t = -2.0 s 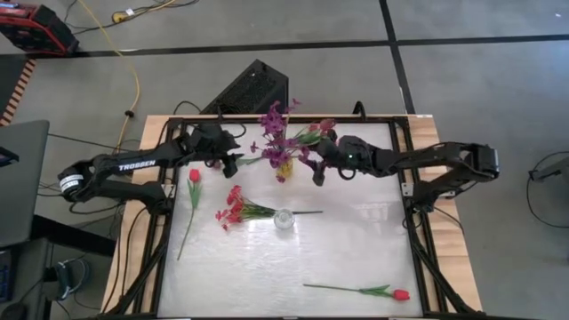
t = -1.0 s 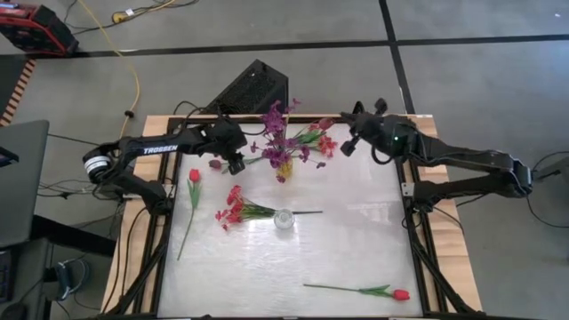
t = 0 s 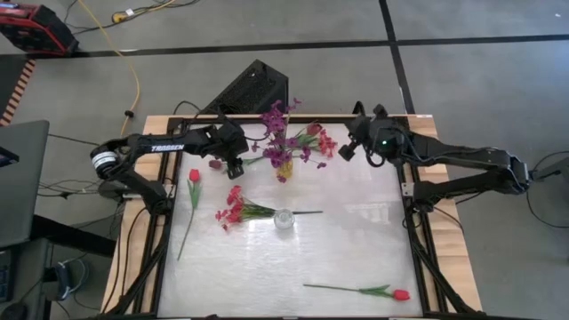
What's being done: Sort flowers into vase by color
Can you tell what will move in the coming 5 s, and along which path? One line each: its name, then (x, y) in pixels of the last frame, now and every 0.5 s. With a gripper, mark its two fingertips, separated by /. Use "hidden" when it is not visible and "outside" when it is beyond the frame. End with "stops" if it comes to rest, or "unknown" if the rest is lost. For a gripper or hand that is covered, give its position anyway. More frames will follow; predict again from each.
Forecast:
dark purple tulip: (249, 158) (250, 157) (233, 147) (196, 120) (226, 167) (245, 193) (261, 218) (264, 236) (269, 244) (270, 245) (275, 256)
robot's left gripper: (240, 154)/(242, 162) (245, 156)/(246, 164) (233, 150)/(233, 151) (216, 106)/(216, 106) (235, 163)/(235, 163) (253, 207)/(253, 208) (260, 223)/(260, 223) (266, 241)/(266, 241) (270, 247)/(271, 247) (270, 248)/(270, 248) (268, 235)/(267, 246)
robot's right gripper: (342, 122)/(342, 121) (338, 130)/(339, 129) (337, 129)/(338, 128) (333, 126)/(334, 125) (323, 155)/(323, 153) (310, 213)/(310, 212) (297, 231)/(297, 229) (282, 233)/(282, 231) (284, 230)/(283, 228) (283, 224)/(283, 222) (287, 234)/(287, 233)

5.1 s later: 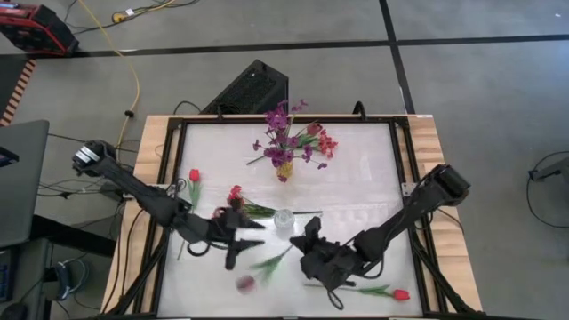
dark purple tulip: (276, 259) (269, 256) (260, 244) (256, 236) (242, 216) (230, 162) (238, 135) (241, 131) (245, 127) (248, 124) (249, 125)
robot's left gripper: (265, 227)/(265, 240) (272, 232)/(272, 246) (273, 232)/(273, 247) (274, 234)/(274, 238) (263, 217)/(263, 217) (245, 160)/(245, 160) (254, 141)/(254, 141) (261, 135)/(261, 135) stops
robot's right gripper: (291, 239)/(291, 239) (276, 249)/(276, 249) (272, 242)/(272, 241) (269, 239)/(269, 237) (287, 234)/(287, 223) (316, 220)/(320, 205) (329, 206)/(333, 195) (329, 195)/(333, 185) (322, 195)/(326, 185) (310, 186)/(314, 176) (300, 175)/(303, 167)

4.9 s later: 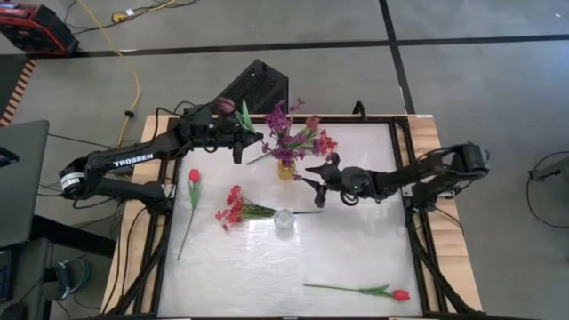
dark purple tulip: (249, 124) (250, 125) (256, 129) (265, 134) (272, 139) (269, 142) (264, 148) stops
robot's left gripper: (262, 136)/(262, 136) (263, 137)/(263, 137) (263, 138)/(263, 138) (274, 147)/(274, 147) (279, 150)/(279, 150) (268, 149)/(270, 156) (241, 160)/(243, 168) (228, 176)/(229, 183) (255, 202)/(253, 212) (266, 203)/(265, 216) (262, 206)/(261, 218)
robot's right gripper: (302, 178)/(306, 169) (288, 171)/(292, 163) (286, 170)/(290, 162) (286, 170)/(290, 162) (286, 169)/(290, 161) (287, 170)/(291, 162) (288, 170)/(292, 162) (300, 186)/(303, 177) (301, 209)/(302, 199) stops

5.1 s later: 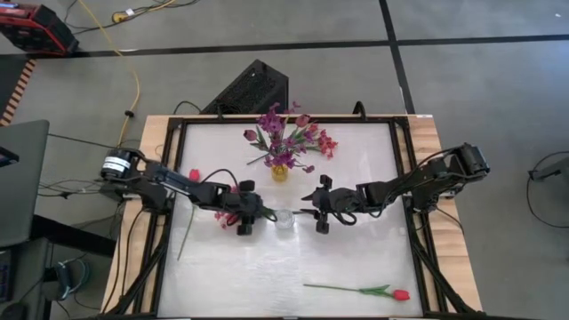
pink-red flower bunch: (253, 210) (239, 195) (237, 209) (238, 214) (238, 218) (238, 227) (232, 231) (229, 211) (230, 202) (233, 201) (233, 198)
robot's left gripper: (259, 206)/(258, 215) (250, 191)/(250, 193) (247, 209)/(247, 210) (248, 212)/(248, 213) (248, 214)/(248, 215) (259, 203)/(258, 210) (260, 192)/(259, 202) (262, 195)/(260, 206) (267, 195)/(265, 206) (274, 196)/(273, 204) (270, 194)/(270, 194)
robot's right gripper: (300, 210)/(302, 200) (296, 207)/(297, 197) (283, 217)/(284, 206) (276, 213)/(274, 205) (275, 203)/(274, 198) (276, 213)/(276, 213) (275, 220)/(275, 219) (267, 207)/(267, 206) (264, 200)/(265, 199) (264, 200)/(264, 199) (273, 208)/(274, 193)

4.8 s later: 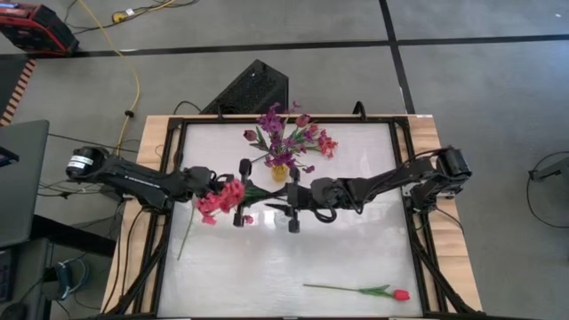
pink-red flower bunch: (234, 198) (232, 196) (239, 206) (242, 205) (245, 203) (275, 205) (270, 189) (249, 177) (240, 176) (239, 175) (240, 180)
robot's left gripper: (273, 196)/(273, 196) (268, 195)/(268, 195) (274, 207)/(274, 207) (275, 203)/(274, 208) (271, 198)/(270, 212) (266, 189)/(266, 203) (265, 204)/(262, 220) (265, 194)/(265, 208) (265, 194)/(265, 206) (265, 201)/(265, 201) (265, 205)/(265, 206)
robot's right gripper: (265, 204)/(266, 196) (278, 212)/(279, 195) (273, 217)/(273, 200) (274, 208)/(274, 206) (284, 200)/(284, 198) (295, 203)/(295, 201) (282, 202)/(282, 200) (268, 205)/(268, 203) (261, 205)/(262, 203) (261, 208)/(262, 201) (292, 222)/(292, 208)

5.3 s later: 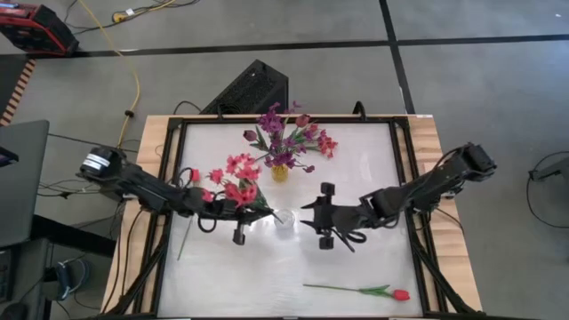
pink-red flower bunch: (242, 186) (251, 179) (263, 182) (269, 184) (262, 180) stops
red flower bunch: (305, 146) (305, 146) (305, 146) (305, 146) (305, 146) (305, 146) (305, 146) (305, 146) (305, 146) (303, 146) (286, 144)
robot's left gripper: (273, 211)/(273, 211) (276, 207)/(276, 207) (285, 210)/(285, 210) (282, 210)/(282, 217) (257, 205)/(255, 216) (230, 185)/(229, 196) (226, 161)/(229, 171) (231, 152)/(236, 160) (252, 146)/(256, 154) (257, 154)/(259, 161) (243, 159)/(244, 159)

